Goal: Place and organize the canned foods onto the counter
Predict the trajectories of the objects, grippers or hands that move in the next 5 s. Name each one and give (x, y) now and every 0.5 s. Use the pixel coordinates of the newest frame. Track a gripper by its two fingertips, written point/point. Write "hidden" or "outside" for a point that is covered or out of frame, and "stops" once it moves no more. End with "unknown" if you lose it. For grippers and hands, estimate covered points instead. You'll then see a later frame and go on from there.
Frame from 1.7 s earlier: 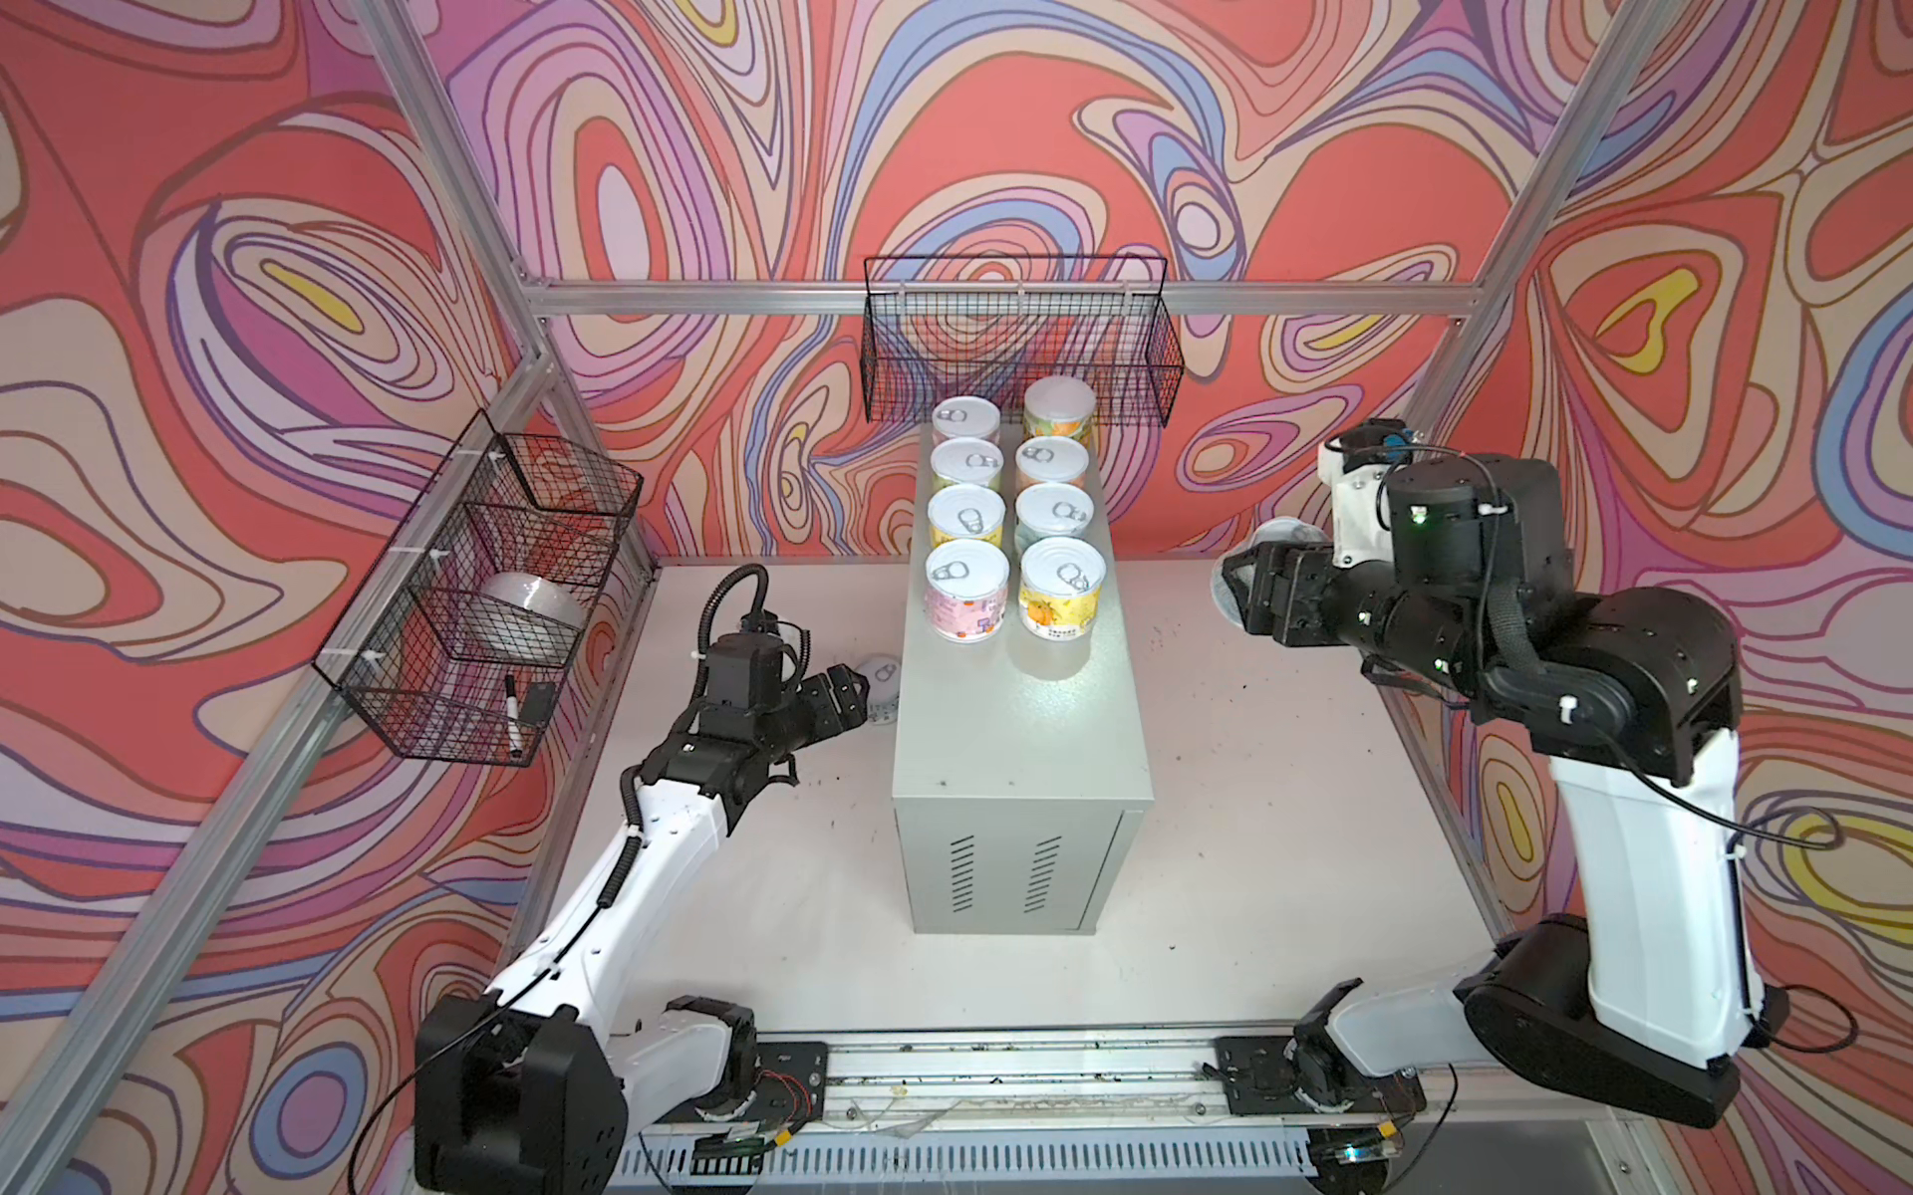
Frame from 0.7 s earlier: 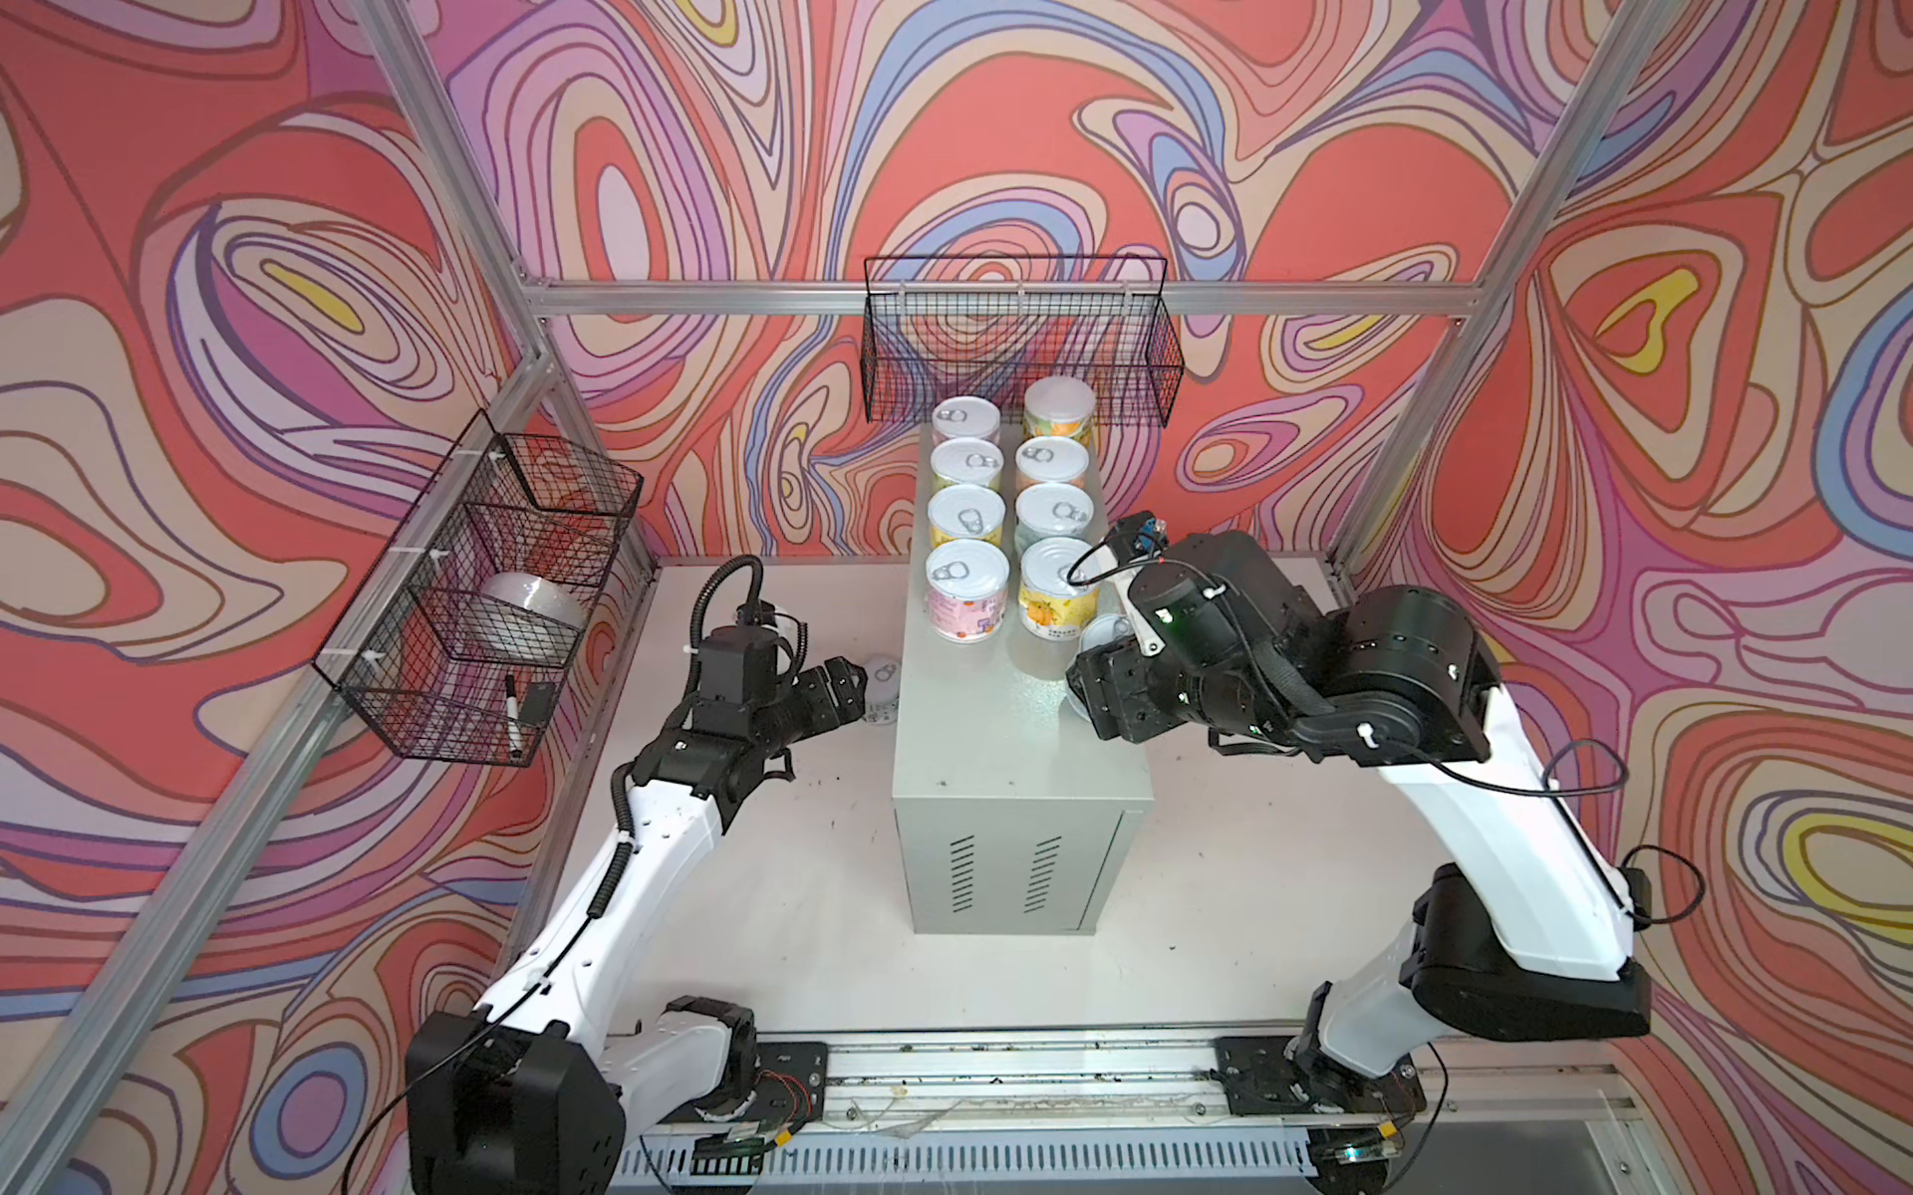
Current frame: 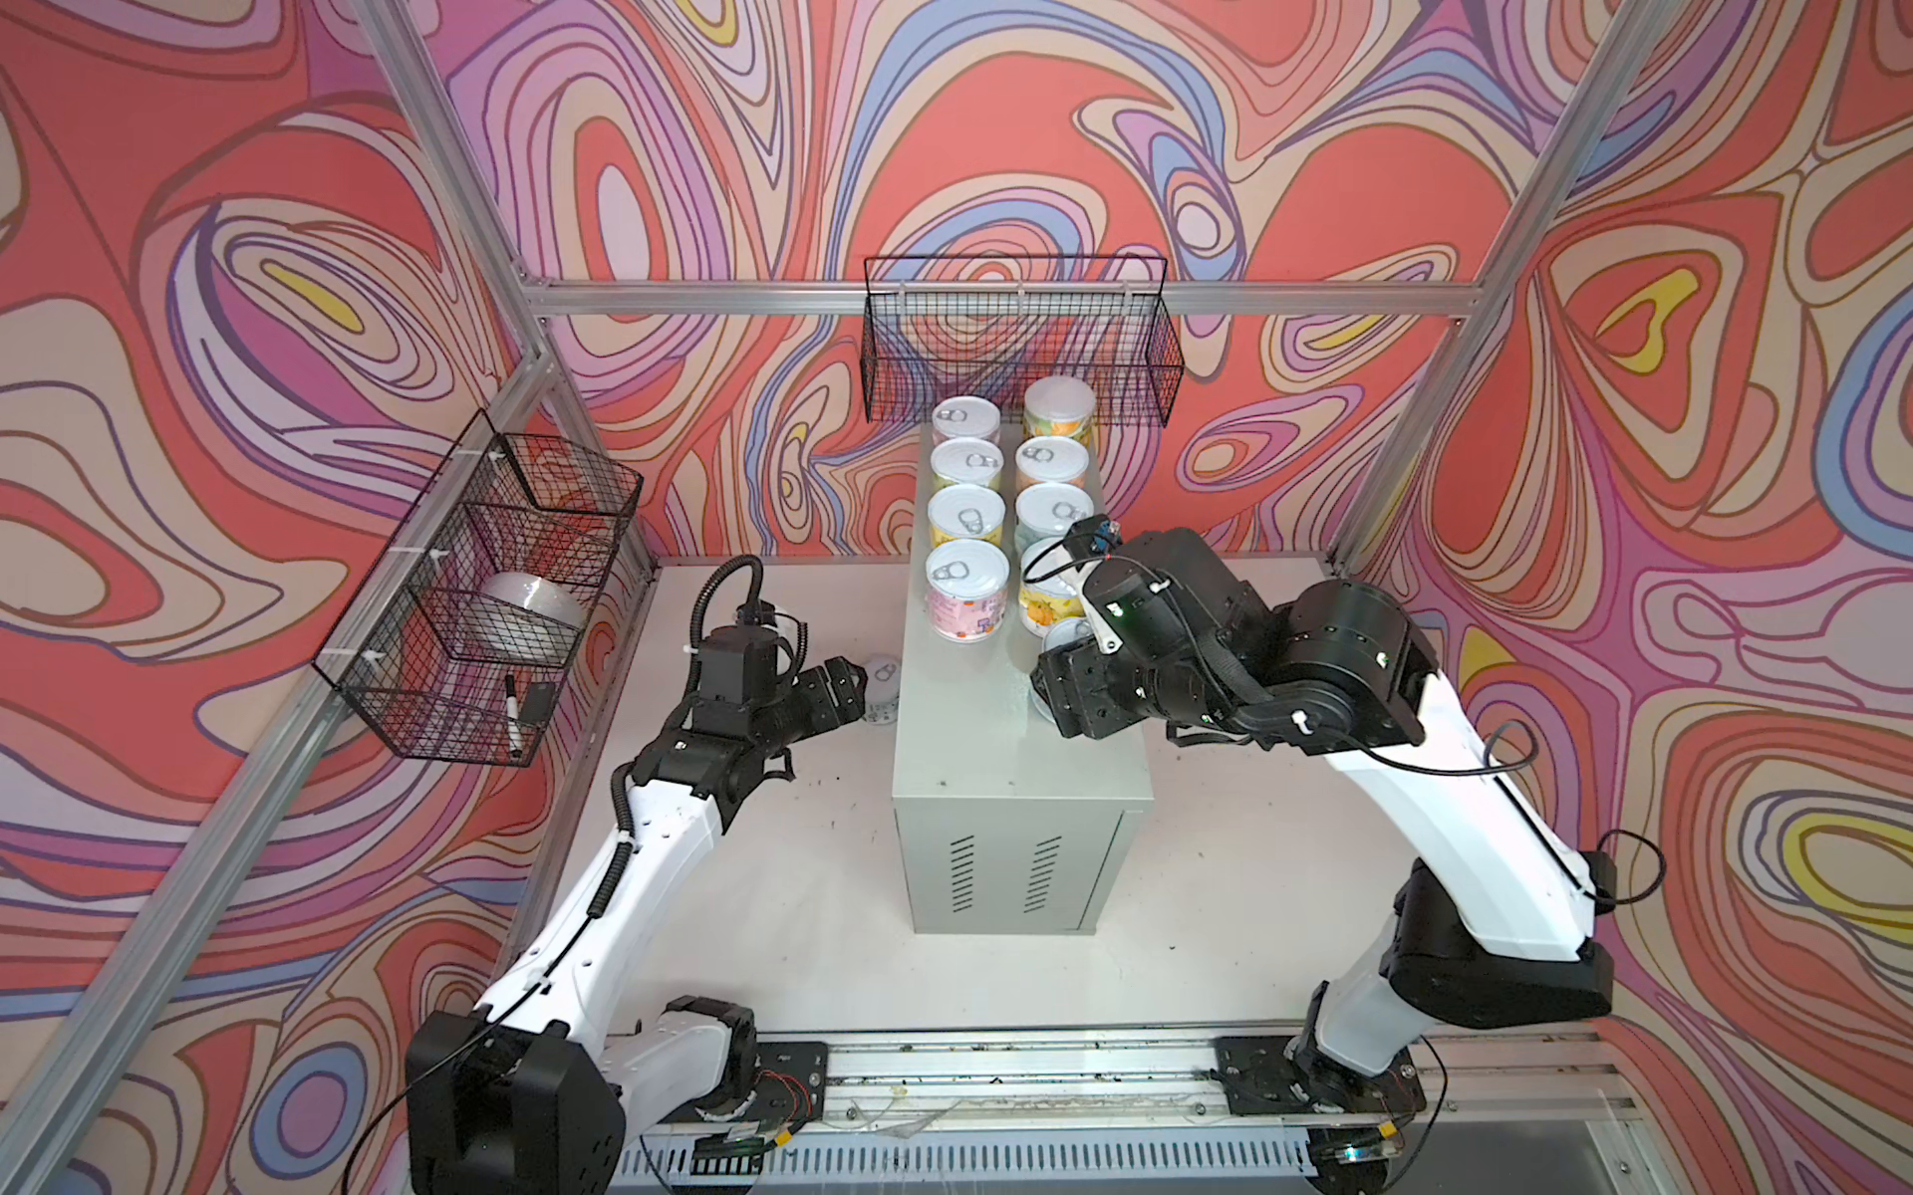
robot's left gripper: (805, 695)/(863, 676) (804, 696)/(865, 676) (788, 675)/(854, 658) (754, 704)/(828, 684) (768, 728)/(837, 704) (802, 706)/(869, 682) (835, 694)/(896, 672) (847, 692)/(908, 675) (847, 692)/(904, 678) (851, 683)/(892, 674) (832, 706)/(878, 697)
robot's right gripper: (1038, 680)/(1107, 651) (1023, 653)/(1109, 620) (1104, 611)/(1190, 587) (1210, 667)/(1311, 663) (1253, 658)/(1329, 689) (1205, 644)/(1267, 675) (1198, 653)/(1257, 687) (1195, 658)/(1252, 692) (1192, 658)/(1248, 692) stops

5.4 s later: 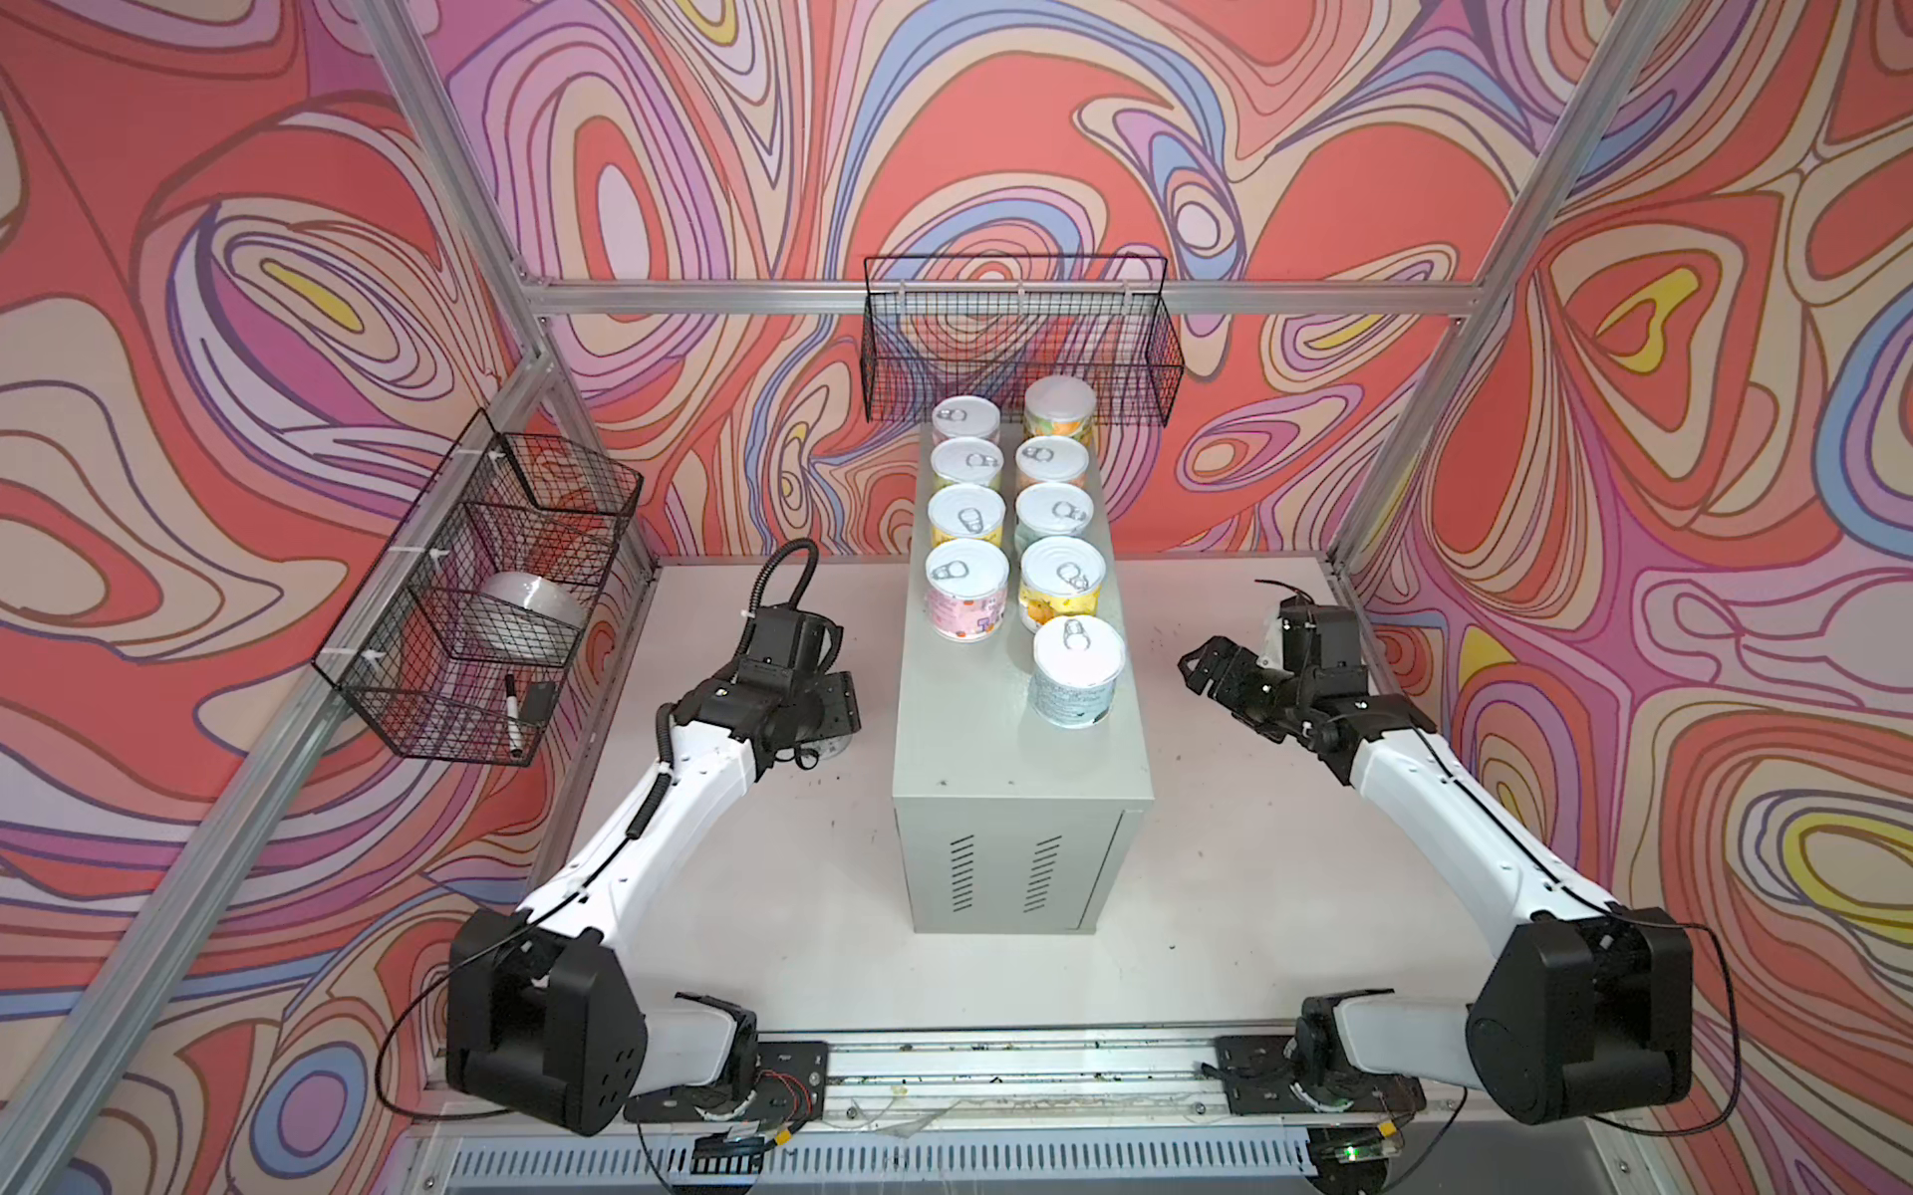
white can with printed label: (828, 717) (783, 663) (768, 634) (850, 655) (935, 669) (969, 672) stops
robot's left gripper: (794, 713)/(848, 702) (739, 671)/(805, 664) (741, 604)/(811, 615) (824, 626)/(884, 651) (942, 644)/(1001, 679) (952, 645)/(1011, 679) (953, 632)/(1035, 679) (942, 591)/(1029, 641) (814, 590)/(915, 627) (801, 620)/(896, 638) (818, 629)/(909, 646)
robot's right gripper: (1182, 662)/(1233, 695) (1187, 655)/(1238, 688) (1188, 653)/(1239, 686) (1191, 650)/(1242, 683) (1194, 647)/(1245, 679) (1193, 646)/(1243, 679) (1191, 646)/(1242, 679) (1202, 621)/(1253, 651) (1239, 583)/(1297, 597) (1174, 622)/(1243, 622) (1125, 639)/(1195, 632)

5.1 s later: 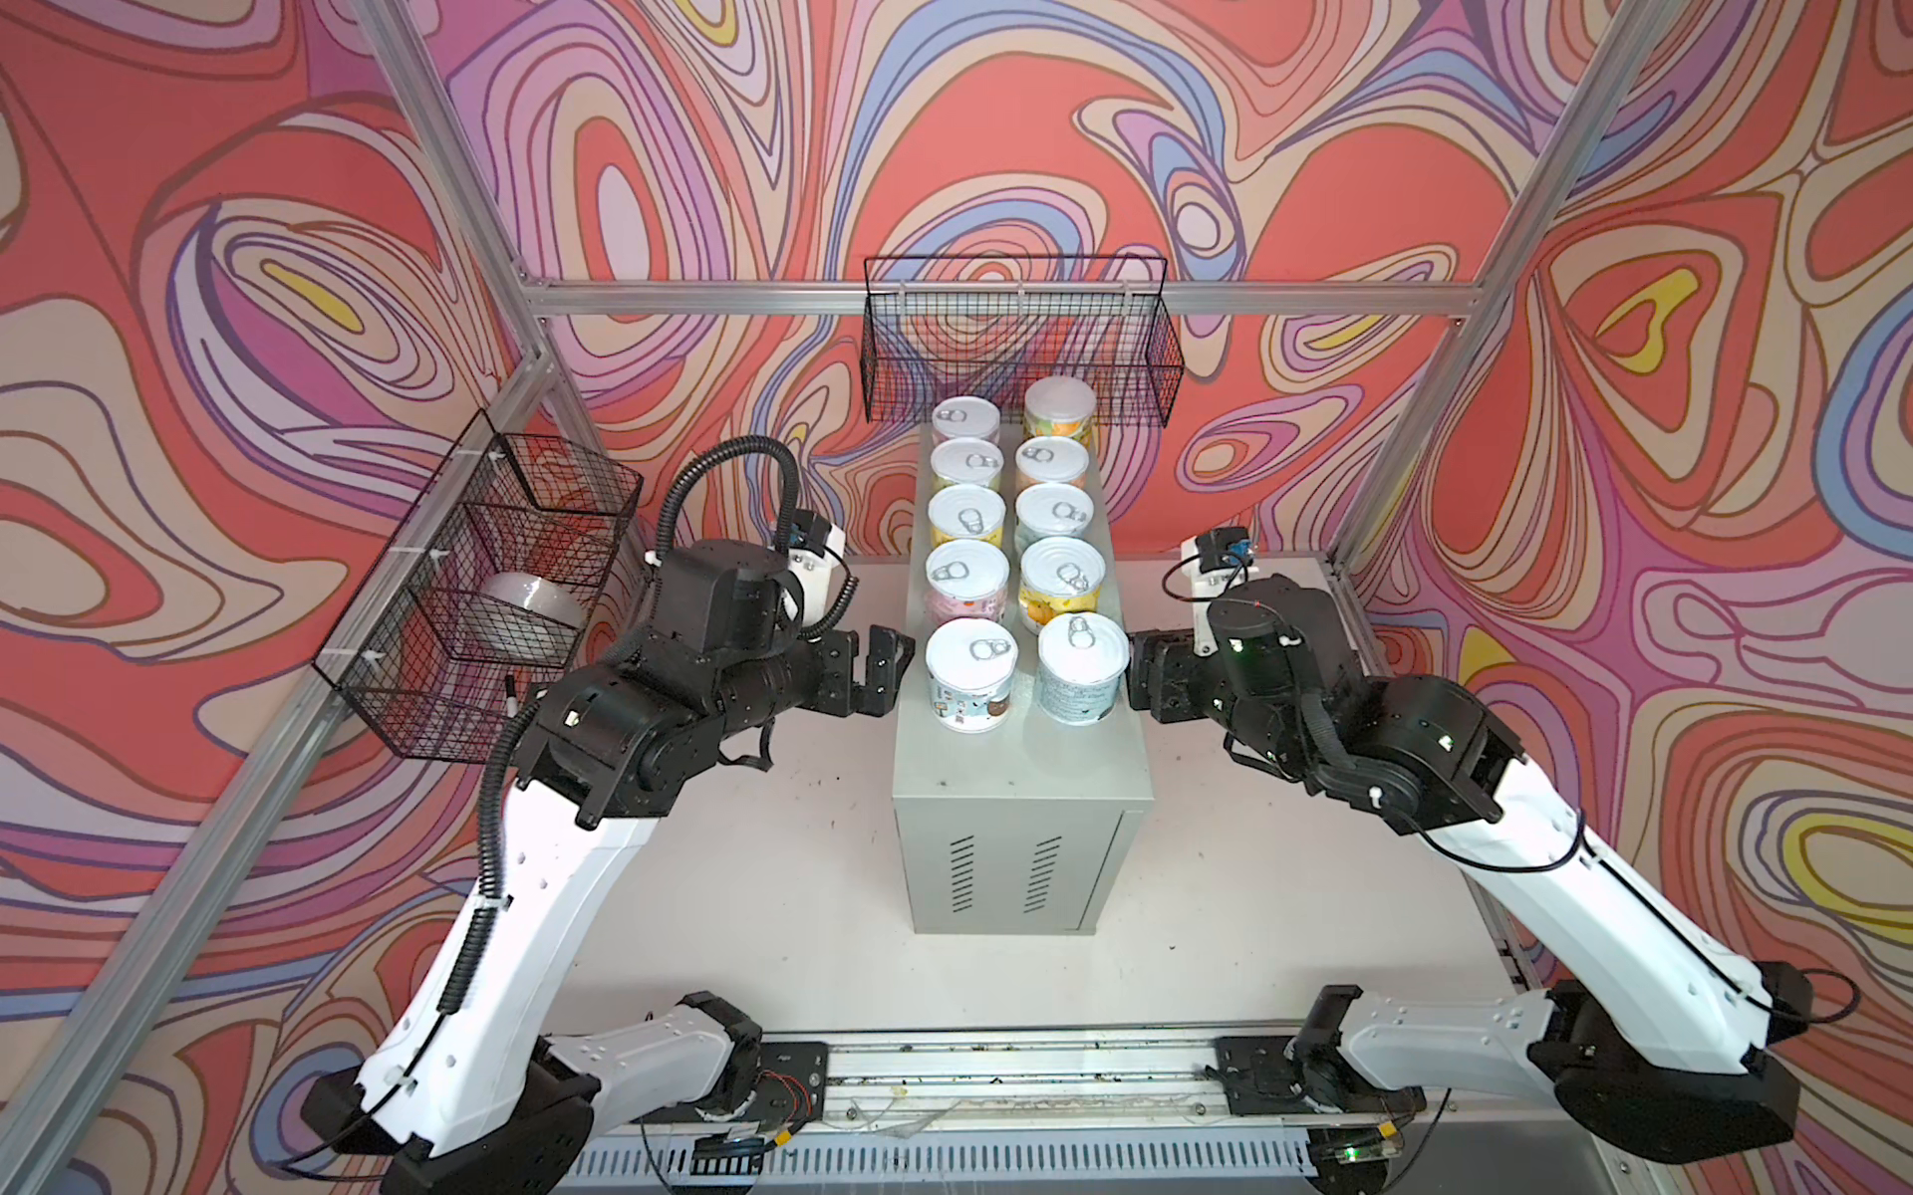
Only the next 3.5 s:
robot's left gripper: (820, 630)/(910, 647) (827, 636)/(916, 652) (724, 650)/(809, 632) (692, 719)/(774, 699) (682, 766)/(756, 744) (713, 744)/(787, 733) (719, 725)/(792, 716) unknown
robot's right gripper: (1120, 642)/(1190, 634) (1103, 638)/(1174, 630) (1217, 611)/(1299, 628) (1198, 636)/(1271, 652) (1208, 674)/(1283, 684) (1218, 697)/(1289, 707) (1223, 682)/(1291, 694) unknown

